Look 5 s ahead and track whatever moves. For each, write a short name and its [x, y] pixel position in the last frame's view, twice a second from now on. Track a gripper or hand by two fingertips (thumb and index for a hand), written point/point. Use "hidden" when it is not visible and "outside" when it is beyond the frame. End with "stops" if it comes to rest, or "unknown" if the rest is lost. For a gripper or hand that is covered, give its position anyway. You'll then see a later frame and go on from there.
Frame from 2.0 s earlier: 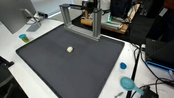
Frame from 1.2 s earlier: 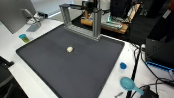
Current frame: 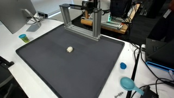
gripper: outside/[89, 0] outside/[89, 2] [81, 2]/[90, 4] [81, 3]/[90, 5] [82, 3]/[90, 6] [83, 3]/[89, 5] [84, 4]/[89, 5] [84, 4]/[89, 5] [85, 2]/[90, 3] [85, 2]/[90, 3] outside

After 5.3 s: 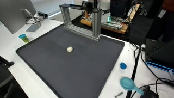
gripper: outside outside outside outside/[89, 0] [80, 2]/[88, 4] [81, 1]/[89, 3] [82, 1]/[89, 3] outside/[88, 1] [82, 1]/[89, 4] [83, 3]/[89, 5] [84, 4]/[88, 5]

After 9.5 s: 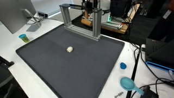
wooden roller with black grip block: [86, 17] [86, 17] [85, 17] [74, 19] [72, 31] [73, 35] [70, 39] [67, 43] [62, 41] [65, 40] [67, 40]
gripper: [84, 2]/[88, 4] [84, 3]/[87, 4] [82, 3]/[85, 4] [72, 2]/[75, 2] [71, 17]/[75, 19] [70, 20]/[75, 22] [65, 28]/[68, 30] [63, 31]/[67, 34] [59, 29]/[63, 32] [60, 25]/[64, 28] [62, 28]/[66, 30]

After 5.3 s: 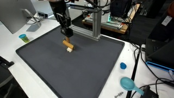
wooden roller with black grip block: [68, 40] [68, 42] [69, 42] [72, 40] [71, 40] [69, 40] [67, 41] [69, 41] [71, 42] [70, 42] [68, 44]
human hand: outside [164, 0]/[160, 2] [162, 1]/[156, 4] [160, 1]/[153, 3] outside outside outside [161, 0]/[156, 1] outside outside [157, 0]/[152, 2]
gripper: [64, 28]/[67, 31] [64, 31]/[68, 34] [64, 31]/[68, 34] [67, 31]/[70, 34] [65, 31]/[69, 33] [64, 27]/[68, 29] [62, 31]/[65, 33] [64, 32]/[68, 34] [64, 33]/[68, 36] [63, 29]/[67, 31] [62, 32]/[67, 34]

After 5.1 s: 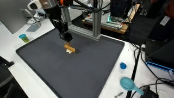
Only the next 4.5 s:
wooden roller with black grip block: [68, 44] [67, 45] [65, 48] [62, 47] [61, 44] [65, 41] [67, 43] [67, 45] [68, 44] [72, 42]
human hand: [157, 0]/[152, 2] [156, 1]/[149, 3] [157, 2]/[150, 4] outside outside outside outside [161, 1]/[155, 3] [164, 2]/[156, 4] [163, 1]/[158, 2]
gripper: [62, 34]/[66, 36] [61, 35]/[64, 38] [58, 37]/[61, 40] [56, 39]/[58, 42] [55, 31]/[58, 33] [58, 29]/[62, 31] [61, 35]/[65, 37] [60, 35]/[64, 37] [61, 35]/[65, 37] [65, 34]/[69, 36]

